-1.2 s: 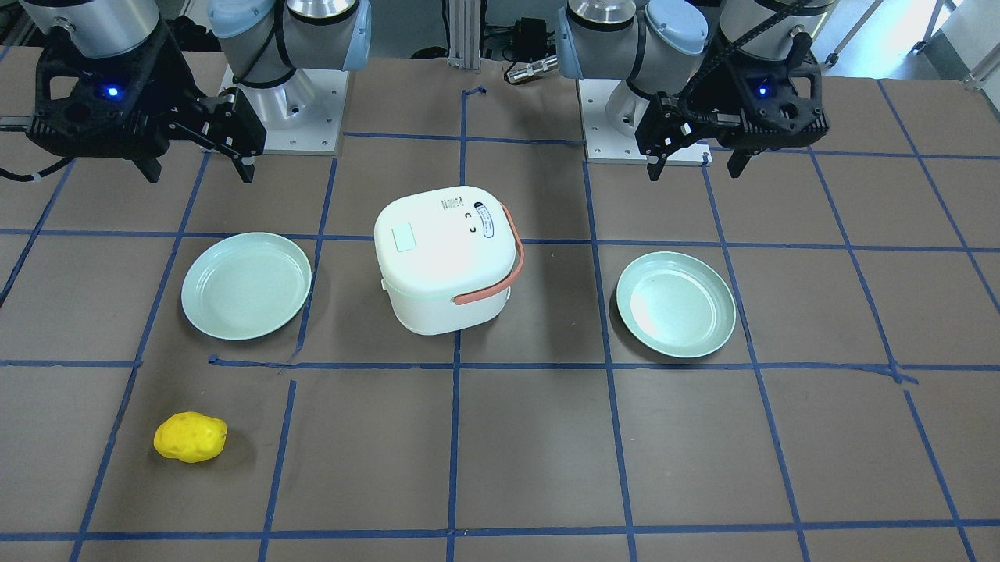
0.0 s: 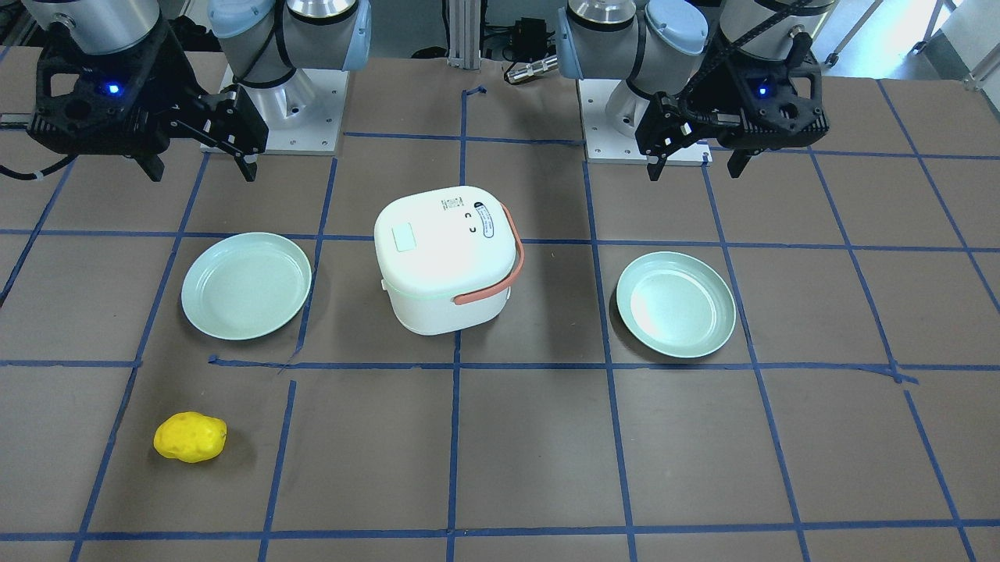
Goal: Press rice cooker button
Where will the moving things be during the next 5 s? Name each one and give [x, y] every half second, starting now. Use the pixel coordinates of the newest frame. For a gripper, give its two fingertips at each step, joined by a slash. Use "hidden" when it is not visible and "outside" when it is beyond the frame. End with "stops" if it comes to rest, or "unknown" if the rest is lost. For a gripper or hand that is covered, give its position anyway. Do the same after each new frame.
robot's right gripper: [248, 178]/[160, 176] [248, 177]/[160, 174] [248, 177]/[162, 174] [261, 180]/[221, 180] [319, 193]/[314, 194] [364, 211]/[364, 211] [388, 223]/[388, 223] [396, 229]/[395, 229] [396, 233]/[396, 233] [401, 235]/[401, 235] [403, 240]/[403, 241]

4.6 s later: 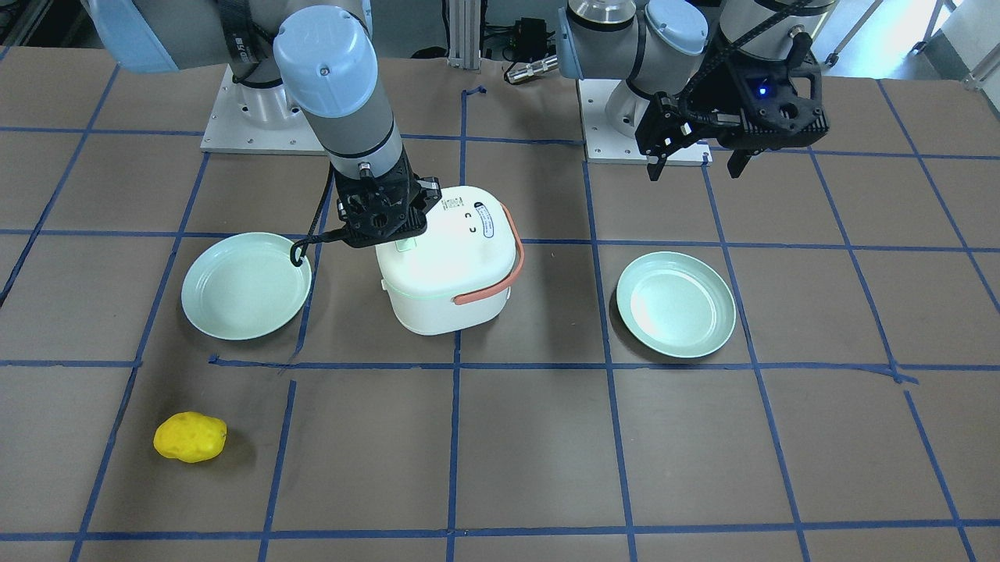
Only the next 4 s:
robot's right gripper: [402, 236]/[402, 236] [403, 241]/[403, 241] [406, 240]/[406, 240] [415, 212]/[413, 212] [405, 176]/[351, 181] [306, 191]/[221, 186] [238, 204]/[152, 195] stops

